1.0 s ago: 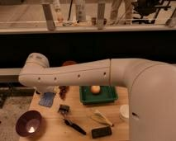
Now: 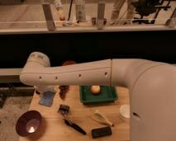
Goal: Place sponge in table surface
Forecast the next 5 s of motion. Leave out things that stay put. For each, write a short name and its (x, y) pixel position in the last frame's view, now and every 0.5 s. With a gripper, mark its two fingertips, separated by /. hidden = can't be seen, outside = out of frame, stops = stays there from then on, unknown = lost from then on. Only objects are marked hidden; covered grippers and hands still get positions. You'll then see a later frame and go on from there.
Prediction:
blue sponge: (47, 98) (48, 99) (49, 100) (50, 102) (51, 104) (51, 106) stops
robot's right gripper: (50, 90)/(48, 90) (49, 91)/(47, 92) (50, 92)/(49, 93) (51, 95)/(50, 95) (52, 98)/(50, 98) (52, 99)/(50, 100) (53, 100)/(49, 101) (59, 99)/(44, 102) (60, 98)/(42, 102) stops

